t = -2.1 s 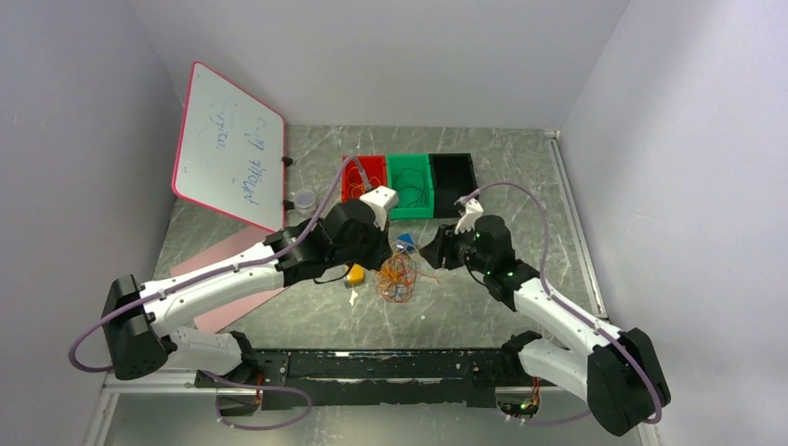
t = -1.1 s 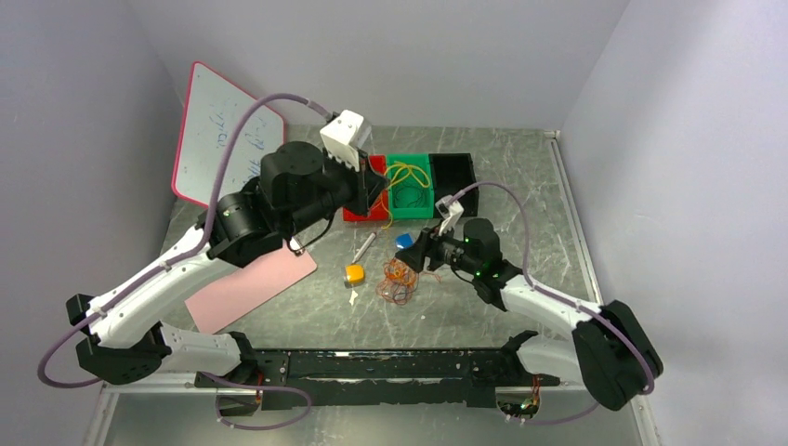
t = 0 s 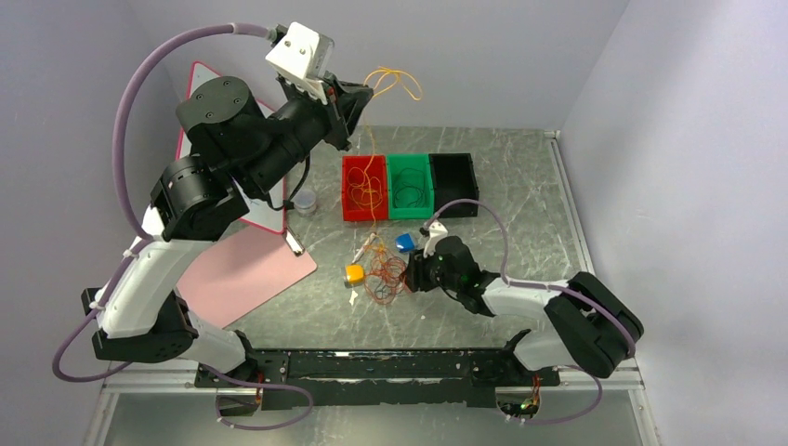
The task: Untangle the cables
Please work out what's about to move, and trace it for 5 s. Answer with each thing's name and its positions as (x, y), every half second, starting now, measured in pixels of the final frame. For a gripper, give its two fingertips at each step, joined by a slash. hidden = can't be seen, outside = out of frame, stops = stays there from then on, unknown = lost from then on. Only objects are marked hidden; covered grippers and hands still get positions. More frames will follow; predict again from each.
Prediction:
yellow cable: (379, 148) (379, 147) (379, 146) (374, 135) (361, 106) (342, 88) (285, 100) (242, 81) (293, 92) (288, 67) (291, 60)
orange cable: (388, 276) (384, 275) (382, 273) (385, 273) (392, 277) (398, 279) (398, 276) (402, 274) (406, 280) (410, 286) (411, 289)
dark purple cable: (385, 287) (382, 286) (381, 284) (384, 286) (391, 294) (397, 299) (397, 296) (404, 296) (409, 298) stops
robot's left gripper: (373, 89)/(374, 90) (372, 86)/(373, 86) (372, 86)/(373, 86) (366, 80)/(367, 80) (346, 35)/(347, 35) (320, 4)/(321, 5) outside outside outside outside (279, 5)/(280, 6)
robot's right gripper: (400, 276)/(410, 272) (401, 261)/(418, 252) (372, 267)/(391, 249) (372, 265)/(373, 264) (397, 277)/(397, 277) (406, 283)/(406, 283) (407, 279)/(408, 279) (407, 278)/(407, 278) (415, 271)/(429, 269) (416, 251)/(440, 244) (395, 241)/(419, 227)

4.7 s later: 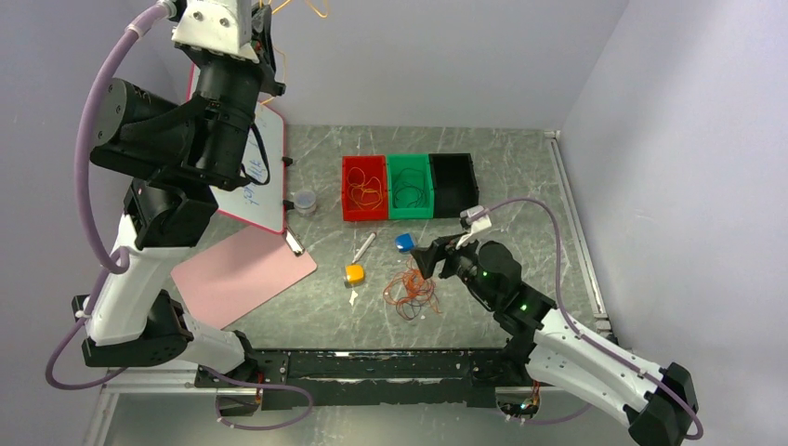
yellow cable: (286, 55) (297, 64) (307, 73) (317, 81) (319, 85) (344, 112) (371, 153) (381, 179) (378, 183) (371, 185) (363, 185)
robot's left gripper: (269, 3)/(270, 3) (281, 6)/(283, 6) (289, 11)/(290, 11) (294, 20)/(295, 21) (296, 23)/(297, 24) (325, 80)/(326, 80) (334, 126)/(335, 126) (346, 161)/(347, 162) (358, 176)/(360, 177) (335, 164)/(347, 166) (297, 159)/(313, 161)
robot's right gripper: (412, 248)/(437, 238) (368, 229)/(388, 210) (333, 211)/(348, 189) (310, 209)/(320, 180) (300, 187)/(300, 187) (329, 173)/(329, 173) (388, 168)/(388, 168) (386, 157)/(386, 157) (365, 158)/(365, 158) (361, 161)/(361, 161) (346, 159)/(346, 159)

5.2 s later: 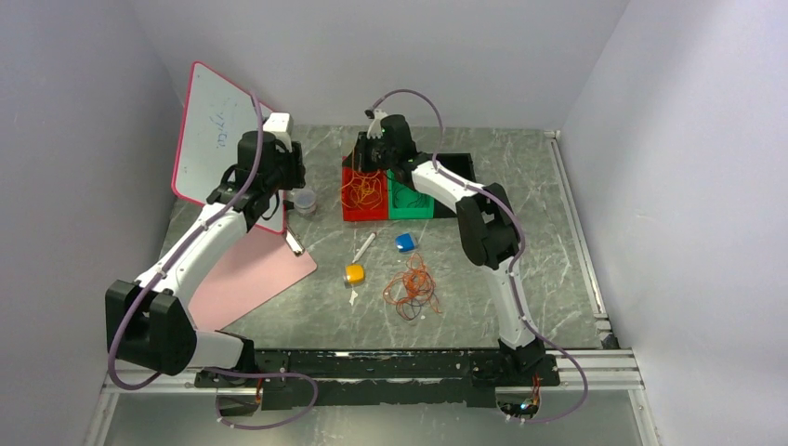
robot's left gripper: (287, 168)/(304, 169) (286, 168)/(302, 169) (286, 167)/(302, 168) (286, 167)/(302, 168) (287, 167)/(302, 168) (288, 167)/(302, 168) (290, 168)/(303, 169) (290, 168)/(306, 169) (284, 184)/(312, 182) (279, 204)/(312, 198) (288, 214)/(318, 210)
robot's right gripper: (344, 165)/(344, 165) (352, 173)/(355, 173) (355, 175)/(365, 173) (354, 182)/(372, 176) (364, 181)/(384, 172) (371, 175)/(388, 168) (383, 208)/(395, 202) (409, 227)/(426, 222) (421, 234)/(443, 233) (432, 236)/(456, 239) (426, 245)/(450, 246)

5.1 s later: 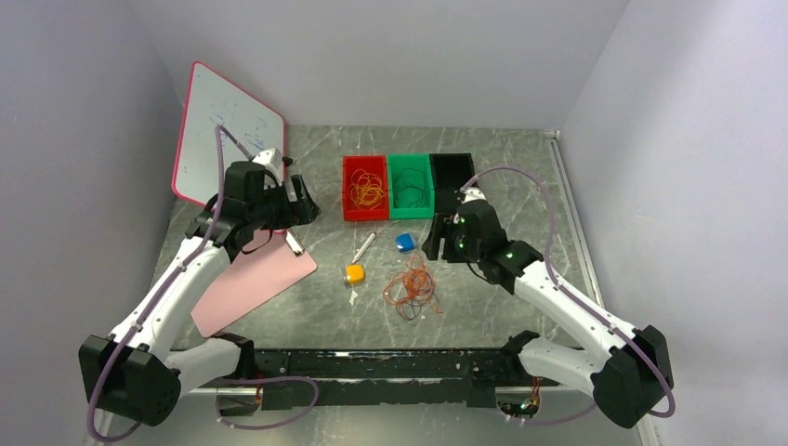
orange cable: (412, 288) (412, 288) (412, 288) (412, 288) (412, 290) (407, 281) (404, 280) (403, 279) (405, 274) (411, 263) (424, 243)
robot's left gripper: (289, 216)/(319, 210) (298, 219)/(326, 215) (343, 245)/(367, 246) (378, 268)/(402, 274) (402, 276)/(425, 283) (409, 281)/(410, 282) (404, 282)/(405, 282) (402, 281)/(403, 281) (397, 281)/(403, 282) stops
robot's right gripper: (424, 246)/(448, 247) (418, 259)/(437, 258) (415, 267)/(434, 266) (431, 268)/(449, 272) (433, 282)/(451, 287) (423, 301)/(441, 303) (422, 301)/(435, 304) (421, 307)/(427, 309) (433, 262)/(433, 262) (461, 185)/(461, 185) (498, 122)/(498, 122)

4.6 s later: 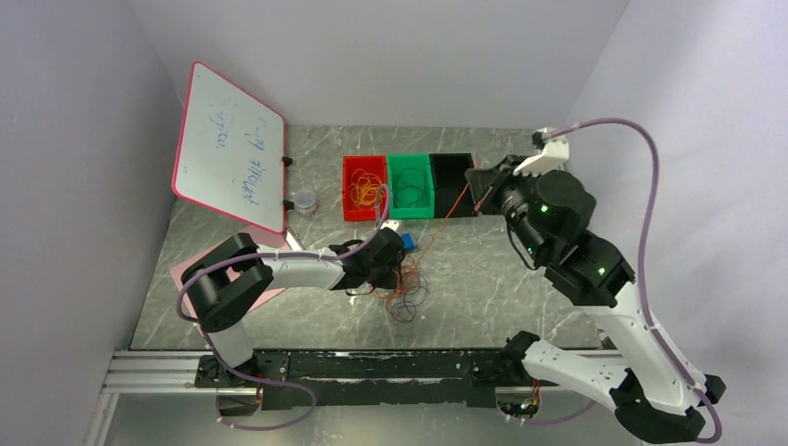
orange cable: (415, 257) (427, 239) (444, 226) (465, 213) (476, 207) (459, 221) (433, 238) (436, 240) (426, 254) (412, 273) (408, 282)
robot's left gripper: (397, 282)/(402, 283) (395, 281)/(404, 283) (392, 280)/(404, 282) (392, 280)/(404, 282) (387, 281)/(402, 283) (381, 257)/(402, 262) (380, 220)/(407, 231) (423, 205)/(441, 230) (391, 205)/(411, 217) (364, 211)/(388, 220) (355, 208)/(381, 214)
robot's right gripper: (470, 170)/(470, 170) (508, 110)/(508, 110) (551, 68)/(551, 68) (629, 21)/(629, 21) (660, 4)/(660, 4) (609, 34)/(609, 34) (565, 58)/(565, 58) (535, 74)/(535, 74) (501, 110)/(501, 110) (536, 181)/(552, 188) (477, 178)/(500, 182)

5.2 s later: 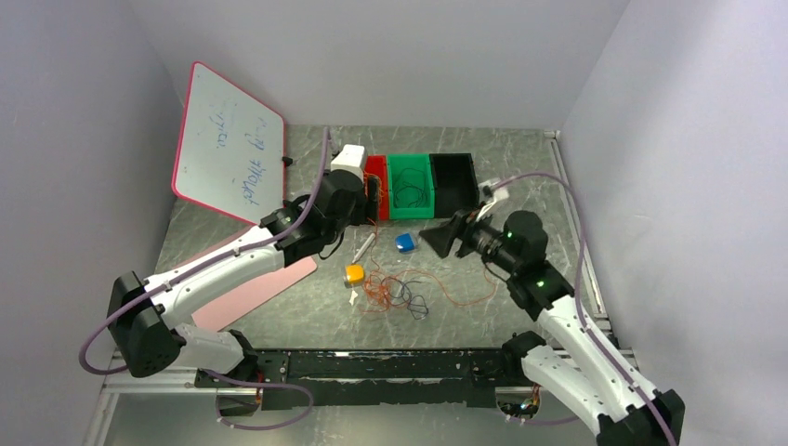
orange cable: (406, 286) (406, 286) (406, 286) (406, 287) (406, 288) (406, 290) (406, 292) (406, 292) (406, 291) (400, 285) (412, 268)
robot's left gripper: (351, 197)/(378, 202) (346, 194)/(373, 197) (344, 195)/(372, 198) (315, 179)/(348, 177) (315, 191)/(345, 190) (341, 232)/(368, 234) (356, 248)/(382, 252) (357, 248)/(383, 252) (363, 253)/(390, 258) (380, 270)/(408, 280) (383, 279)/(401, 286)
robot's right gripper: (420, 231)/(439, 224) (365, 262)/(378, 247) (354, 237)/(355, 237) (373, 274)/(373, 274) (367, 260)/(383, 254) (435, 248)/(461, 255) (486, 279)/(506, 302) (478, 289)/(493, 310) (473, 290)/(473, 291) (467, 236)/(467, 236) (488, 181)/(488, 181)

